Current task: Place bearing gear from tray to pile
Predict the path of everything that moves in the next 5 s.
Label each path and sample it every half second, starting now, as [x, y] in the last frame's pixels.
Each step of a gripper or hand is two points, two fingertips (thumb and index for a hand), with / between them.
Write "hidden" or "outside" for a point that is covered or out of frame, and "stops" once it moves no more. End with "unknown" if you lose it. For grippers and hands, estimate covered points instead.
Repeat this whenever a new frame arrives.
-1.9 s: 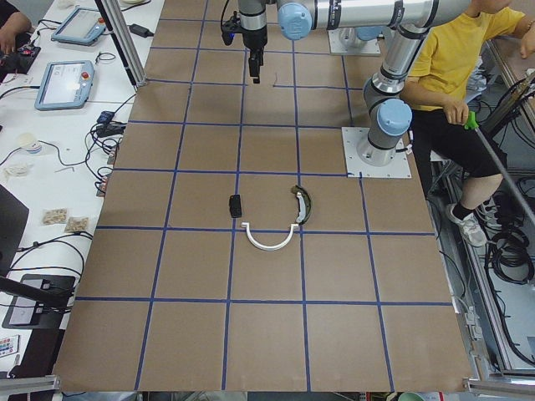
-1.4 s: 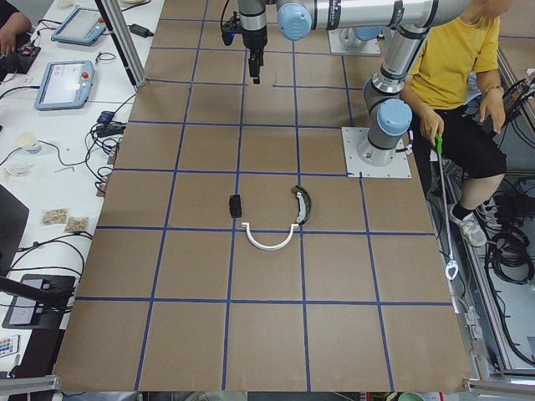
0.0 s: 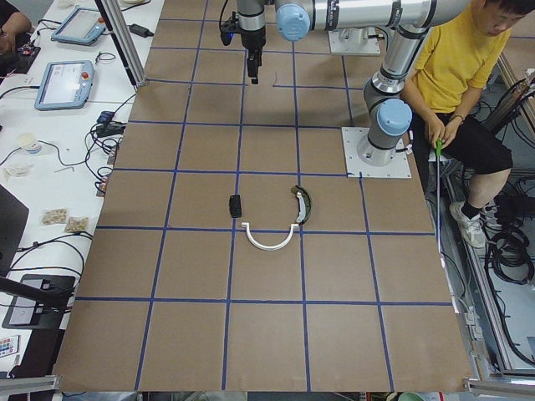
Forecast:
hand of person in yellow on the left: [442, 135]/[437, 146] [456, 118]/[454, 130] [462, 107]/[461, 120] [464, 100]/[463, 114] [467, 90]/[466, 105] [474, 64]/[475, 76] [481, 38]/[485, 46] [487, 14]/[493, 20] [487, 14]/[494, 20] [488, 14]/[494, 20] [484, 28]/[489, 35]
hand of person in yellow on the right: [445, 134]/[441, 147] [451, 130]/[448, 143] [455, 124]/[452, 136] [457, 118]/[454, 127] [460, 112]/[455, 118] [458, 108]/[455, 115] [457, 105]/[454, 112] [455, 102]/[453, 109] [454, 106]/[451, 113] [452, 110]/[449, 117] [453, 114]/[449, 122]
robot's right gripper: outside outside outside outside outside outside outside [240, 14]/[238, 11] [245, 64]/[244, 61] [258, 91]/[258, 88] [247, 70]/[247, 58]

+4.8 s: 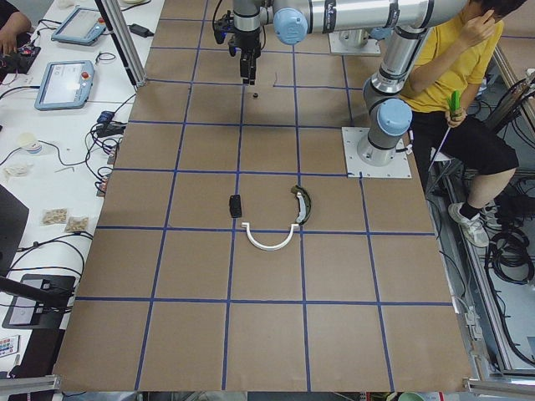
hand of person in yellow on the left: [488, 13]/[494, 20] [477, 55]/[478, 63] [465, 96]/[462, 106] [460, 117]/[456, 127] [461, 118]/[458, 128] [461, 118]/[459, 128] [461, 116]/[458, 126] [460, 117]/[459, 127] [460, 118]/[460, 128] [461, 120]/[460, 128] [457, 122]/[455, 131]
hand of person in yellow on the right: [451, 113]/[447, 119] [457, 117]/[454, 126] [463, 122]/[460, 132] [465, 124]/[461, 135] [462, 124]/[458, 134] [460, 124]/[456, 133] [459, 122]/[455, 132] [459, 122]/[455, 132] [460, 122]/[457, 131] [461, 121]/[459, 130] [458, 124]/[454, 132]
robot's left gripper: [247, 84]/[250, 67] [244, 89]/[246, 72] [239, 90]/[243, 74] [243, 98]/[248, 84] [249, 100]/[254, 87] [253, 104]/[258, 91] [255, 104]/[258, 95] [254, 101]/[256, 97] [244, 103]/[245, 98] [231, 126]/[232, 121] [233, 167]/[235, 161]
robot's right gripper: [254, 86]/[254, 77] [242, 28]/[241, 18] outside outside outside outside outside stops

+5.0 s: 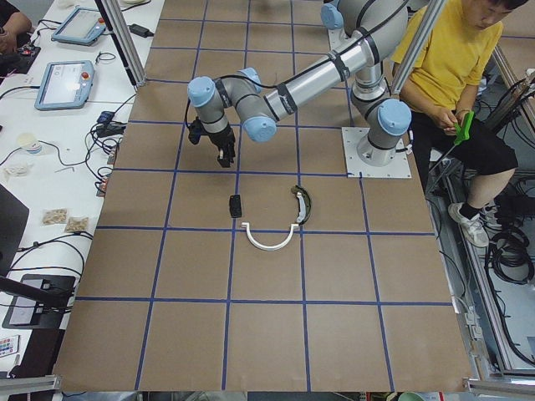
small black bearing gear: hidden hidden hidden [237, 44] [242, 68] [249, 102] hidden hidden hidden [249, 102] [249, 102]
hand of person in yellow on the left: [456, 122]/[455, 130] [462, 128]/[460, 136] [468, 131]/[466, 139] [479, 112]/[476, 120] [483, 101]/[479, 109] [485, 93]/[480, 103] [484, 93]/[481, 105] [483, 93]/[482, 107] [481, 99]/[479, 111] [478, 105]/[475, 116] [477, 106]/[471, 119]
hand of person in yellow on the right: [457, 124]/[453, 132] [462, 125]/[462, 134] [466, 128]/[469, 137] [463, 141]/[459, 148] [462, 145]/[455, 152] [461, 145]/[454, 153] [461, 145]/[454, 154] [461, 145]/[454, 155] [455, 147]/[451, 157] [450, 149]/[447, 159] [454, 137]/[451, 146]
robot's left gripper: [233, 165]/[234, 158] [247, 198]/[247, 190] [259, 208]/[259, 201] [262, 213]/[262, 206] [263, 218]/[263, 202] [250, 209]/[251, 187] [234, 179]/[238, 160] [227, 138]/[231, 121] [229, 107]/[234, 93] [237, 98]/[242, 84] [244, 106]/[249, 92]
robot's right gripper: outside outside outside [234, 34]/[234, 31] [250, 82]/[252, 78] [249, 90]/[250, 83] [234, 36]/[236, 25] outside outside outside outside

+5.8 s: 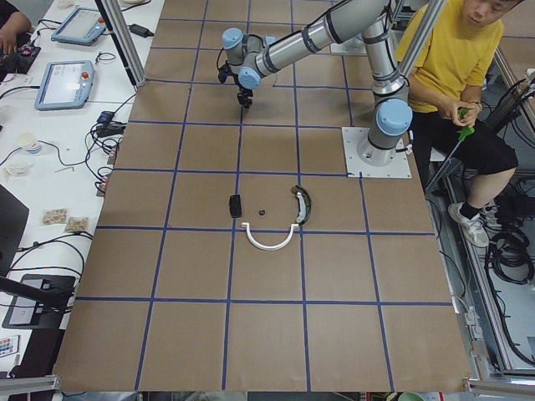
small black bearing gear: [249, 102] hidden hidden hidden hidden hidden hidden hidden [260, 206] stops
hand of person in yellow on the left: [474, 106]/[463, 124] [472, 105]/[462, 121] [470, 105]/[461, 119] [468, 105]/[461, 117] [469, 105]/[463, 118] [469, 105]/[465, 118] [469, 105]/[466, 118] [470, 105]/[466, 118] [471, 96]/[468, 107] [474, 65]/[474, 69] [478, 34]/[480, 30]
robot's left gripper: [247, 108]/[251, 97] [248, 108]/[251, 98] [249, 105]/[250, 102] [239, 107]/[240, 104] [225, 143]/[227, 138] [244, 194]/[245, 188] [258, 205]/[259, 199] [260, 206]/[260, 200] [260, 206]/[260, 201] [260, 210]/[260, 196] [249, 198]/[249, 176]

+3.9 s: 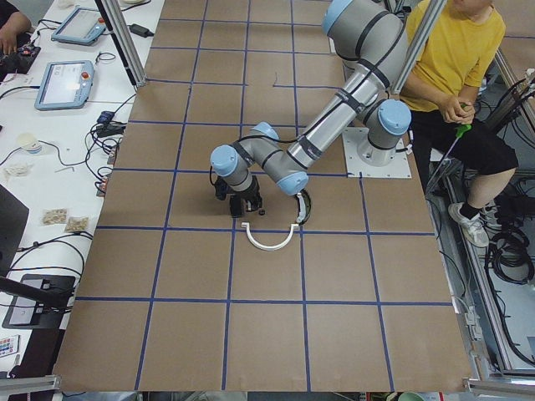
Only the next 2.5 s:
hand of person in yellow on the left: [470, 104]/[466, 118] [473, 73]/[472, 79] [477, 42]/[478, 41] [481, 11]/[484, 2] outside outside
hand of person in yellow on the right: [464, 112]/[459, 119] [462, 111]/[457, 118] [460, 110]/[455, 117] [457, 109]/[453, 116] [455, 107]/[451, 113] [454, 106]/[449, 111]
robot's left gripper: [260, 206]/[260, 201] [260, 210]/[260, 197] [255, 206]/[255, 186] [231, 155]/[231, 135] [237, 95]/[238, 78] [250, 78]/[250, 61]

